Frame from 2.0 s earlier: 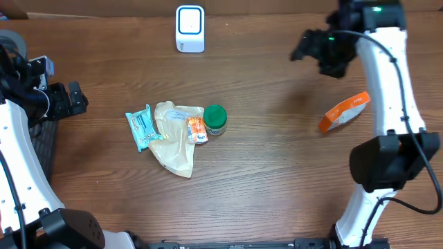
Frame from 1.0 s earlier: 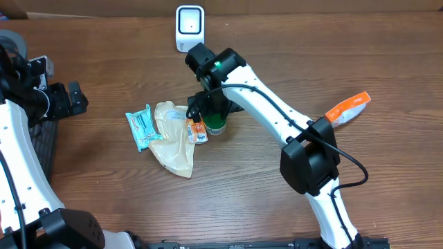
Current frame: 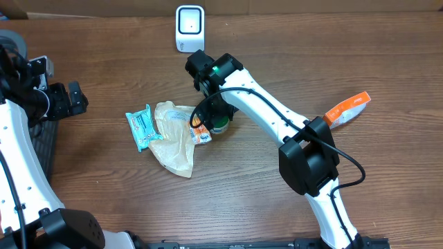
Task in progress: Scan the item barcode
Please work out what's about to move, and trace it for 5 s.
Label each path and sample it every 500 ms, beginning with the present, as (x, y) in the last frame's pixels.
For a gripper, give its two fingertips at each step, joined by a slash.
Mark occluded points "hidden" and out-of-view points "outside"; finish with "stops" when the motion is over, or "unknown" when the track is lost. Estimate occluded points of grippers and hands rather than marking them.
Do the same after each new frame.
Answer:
green-lidded jar: (219, 120) (218, 119) (219, 120) (209, 120) (203, 99) (202, 78) (195, 42) (189, 6) (198, 6) (203, 9) (203, 7)
robot's right gripper: (212, 125)/(235, 107) (201, 119)/(231, 111) (209, 117)/(227, 113) (204, 125)/(216, 112) (187, 118)/(193, 103) (222, 73)/(219, 65) (194, 53)/(207, 40) (192, 4)/outside (199, 22)/(199, 6) (204, 20)/(204, 4) (202, 20)/(205, 4)

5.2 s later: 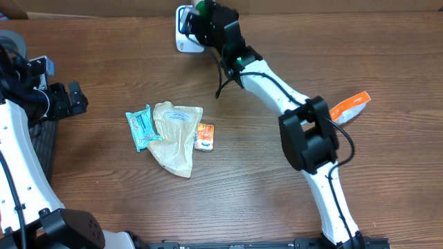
green-lidded jar: (203, 6) hidden (311, 92) (334, 106) (333, 104) stops
small orange packet: (204, 137) (204, 137) (204, 137) (204, 137) (204, 137) (204, 137) (204, 137) (204, 137) (204, 137) (203, 138) (206, 120)
orange and white box: (345, 112) (345, 112) (347, 115) (352, 120) (354, 121) (357, 123) stops
robot's right gripper: (201, 18)/(209, 2) (259, 31)/(279, 23) (303, 91)/(322, 91) (334, 93)/(353, 96) (327, 89)/(347, 93) (319, 100)/(351, 106) (300, 67)/(331, 73) (224, 99)/(240, 98) (212, 130)/(222, 130) (209, 144)/(209, 144) (204, 116)/(204, 116)

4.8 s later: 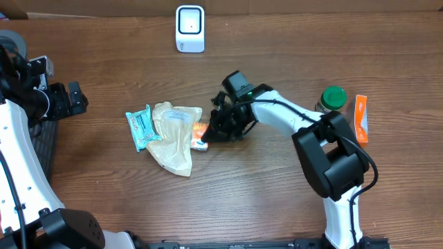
small orange packet: (200, 136) (216, 96) (222, 73) (205, 69) hidden hidden hidden hidden (192, 14) (208, 8) (256, 34)
robot's right gripper: (205, 139)/(205, 139) (220, 95)/(220, 95) (232, 84)/(232, 84) (205, 76)/(205, 76) (221, 99)/(221, 99) (240, 9)/(240, 9) outside (201, 13)/(201, 13) (198, 15)/(198, 15) (204, 12)/(204, 12) (287, 45)/(287, 45)

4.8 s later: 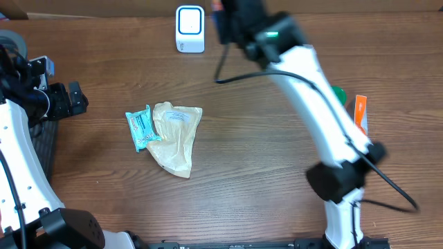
green-lidded jar: (332, 101) (332, 101) (341, 105) stops
small orange packet: (218, 3) (299, 69) (316, 88) (320, 93) stops
beige pouch with clear window: (175, 137) (175, 137) (175, 137) (175, 137) (175, 137) (175, 137) (175, 134) (209, 119) (235, 100) (226, 125) (215, 138)
robot's right gripper: (241, 19)/(241, 19) (308, 72)/(308, 73) (307, 89)/(327, 101) (240, 85)/(264, 91) (192, 134)/(207, 136) (171, 141)/(190, 145) (180, 142)/(182, 143) (215, 118)/(215, 118) (262, 108)/(262, 108) (223, 141)/(229, 128) (188, 173)/(201, 148)

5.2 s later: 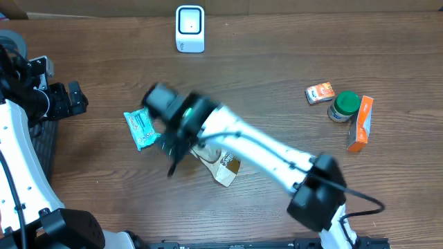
beige pouch with clear window: (210, 144) (210, 144) (210, 144) (208, 141) (207, 138) (208, 124) (209, 110) (210, 95) (210, 97) (212, 96) (221, 74)
robot's right gripper: (175, 149)/(194, 126) (230, 112)/(249, 99) (217, 139)/(229, 125) (216, 143)/(219, 139) (209, 134)/(213, 132) (206, 138)/(206, 138) (206, 103)/(206, 103) (221, 101)/(221, 101) (221, 103)/(221, 103) (221, 102)/(221, 102) (224, 75)/(224, 75)

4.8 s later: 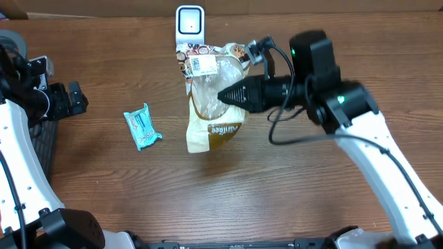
beige pouch with clear window: (213, 95) (232, 43) hidden (218, 14) (216, 22) (220, 23) (223, 24) (256, 64) (309, 103) (303, 113) (303, 113)
robot's right gripper: (222, 96)/(222, 96) (234, 45)/(234, 45) (219, 12)/(219, 12) (214, 15)/(214, 15) (217, 21)/(217, 21) (212, 16)/(212, 16) (217, 22)/(218, 22) (268, 68)/(268, 68) (313, 101)/(315, 101) (312, 97)/(332, 100) (258, 50)/(280, 55)

